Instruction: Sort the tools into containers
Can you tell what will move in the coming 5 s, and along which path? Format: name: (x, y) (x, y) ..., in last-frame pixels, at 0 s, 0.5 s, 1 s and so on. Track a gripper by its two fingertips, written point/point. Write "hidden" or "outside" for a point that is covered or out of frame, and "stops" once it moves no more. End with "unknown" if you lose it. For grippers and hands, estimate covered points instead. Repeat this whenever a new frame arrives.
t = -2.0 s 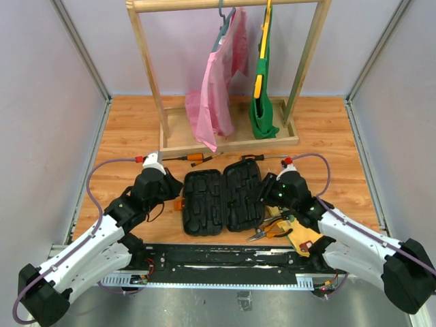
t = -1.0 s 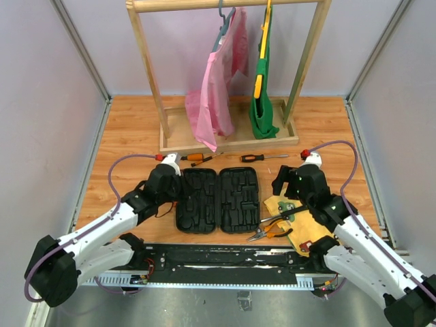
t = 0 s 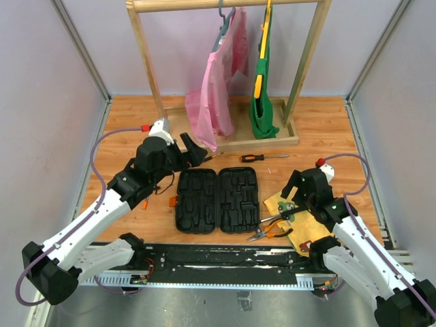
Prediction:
orange-handled pliers: (270, 230) (270, 230) (270, 230) (270, 230) (270, 230) (270, 232) (270, 234) (273, 236) (278, 240) (268, 216) (237, 173)
robot's left gripper: (186, 155)/(205, 150) (195, 139)/(214, 133) (197, 135)/(214, 129) (198, 135)/(214, 130) (198, 135)/(213, 130) (197, 145)/(213, 140) (196, 150)/(212, 145) (193, 155)/(209, 150) (184, 162)/(202, 157) (176, 163)/(194, 159) (172, 165)/(189, 169)
robot's right gripper: (285, 190)/(306, 200) (291, 199)/(302, 206) (283, 206)/(296, 212) (268, 217)/(280, 215) (264, 234)/(274, 229) (265, 237)/(274, 232) (265, 241)/(274, 236) (268, 241)/(271, 239) (275, 243)/(279, 241) (264, 213)/(268, 212) (231, 170)/(234, 171)

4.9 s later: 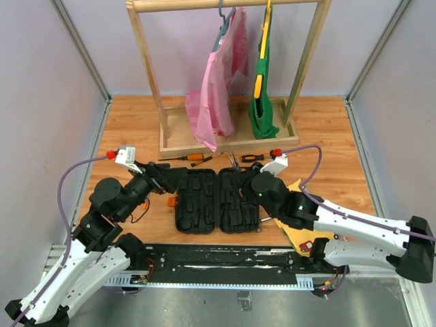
orange-handled pliers: (239, 176) (220, 157) (208, 156) (206, 161) (208, 171) (211, 177) (212, 181) (209, 187) (199, 192) (192, 193) (190, 193)
robot's left gripper: (170, 165)/(187, 167) (193, 165)/(207, 173) (204, 169)/(211, 173) (204, 172)/(206, 173) (205, 182)/(208, 183) (208, 187)/(210, 189) (207, 188)/(209, 189) (186, 175)/(196, 179) (167, 171)/(179, 173) (164, 171)/(177, 172) (163, 171)/(177, 172)
robot's right gripper: (235, 174)/(238, 175) (217, 156)/(219, 158) (205, 156)/(207, 158) (203, 157)/(209, 162) (212, 165)/(228, 162) (206, 165)/(215, 163) (207, 165)/(209, 164) (211, 175)/(213, 175) (198, 178)/(201, 179) (191, 180)/(193, 180) (189, 180)/(191, 180)

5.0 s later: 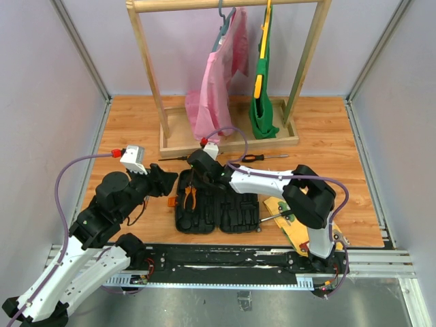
robot's left gripper: (163, 171)/(177, 172) (164, 171)/(177, 172) (164, 171)/(178, 173) (175, 177)/(186, 177) (182, 185)/(193, 184) (185, 184)/(194, 184) (185, 185)/(194, 185) (188, 186)/(192, 186) (189, 187)/(192, 187) (188, 187)/(192, 187) (186, 184)/(195, 184)
robot's right gripper: (189, 180)/(191, 180) (188, 181)/(194, 181) (190, 180)/(200, 180) (215, 193)/(225, 192) (222, 207)/(231, 204) (220, 208)/(229, 205) stops

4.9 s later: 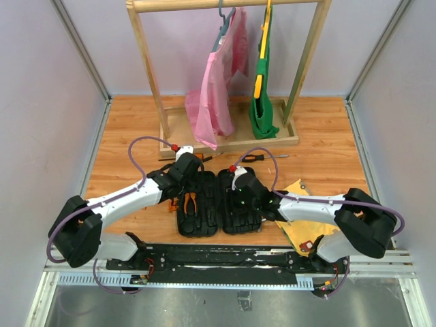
robot's left gripper: (186, 184)/(195, 184) (187, 181)/(194, 181) (189, 182)/(191, 182) (191, 181)/(191, 181) (191, 181)/(191, 181) (192, 181)/(192, 181) (192, 181)/(192, 181) (192, 182)/(192, 182) (192, 186)/(192, 186) (191, 189)/(191, 189) (188, 190)/(188, 190)
robot's right gripper: (218, 209)/(227, 206) (218, 207)/(227, 203) (215, 207)/(223, 203) (205, 205)/(209, 203) (198, 203)/(200, 202) (195, 202)/(197, 202) (195, 200)/(197, 200) (197, 200)/(199, 200) (199, 200)/(201, 200) (204, 202)/(207, 201) (200, 198)/(204, 197)

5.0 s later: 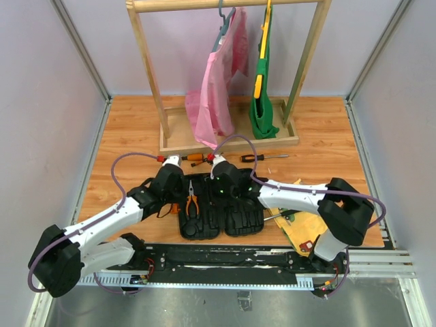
robot's left gripper: (187, 193)/(187, 193) (186, 203)/(186, 203) (187, 203)/(187, 203) (188, 203)/(188, 203) (188, 202)/(188, 202) (188, 202)/(188, 202) (188, 202)/(188, 202) (188, 203)/(188, 203) (189, 203)/(189, 203) (189, 203)/(189, 203) (192, 198)/(192, 198)
robot's right gripper: (200, 199)/(204, 198) (196, 204)/(200, 203) (197, 206)/(200, 205) (203, 207)/(204, 207) (198, 200)/(201, 198) (198, 204)/(201, 203) (197, 204)/(199, 203) stops

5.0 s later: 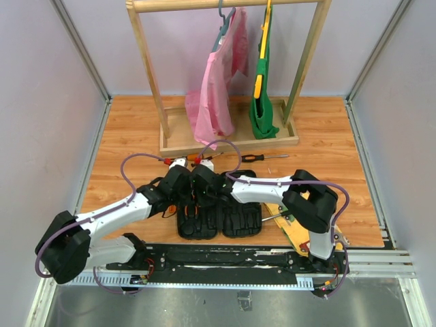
black-handled claw hammer: (281, 215) (281, 215) (281, 215) (281, 215) (281, 215) (281, 215) (281, 215) (281, 215) (282, 215) (285, 215) (290, 212)
robot's left gripper: (192, 198)/(192, 198) (187, 198)/(188, 198) (179, 185)/(183, 184) (176, 183)/(182, 183) (176, 180)/(184, 180) stops
robot's right gripper: (197, 206)/(198, 206) (196, 204)/(198, 204) (193, 201)/(199, 198) (215, 198)/(226, 193) (267, 194)/(285, 193) (279, 199)/(297, 206) (281, 205)/(294, 212) (286, 206)/(295, 212) (289, 208)/(292, 211) (290, 201)/(293, 203) (297, 194)/(300, 195)

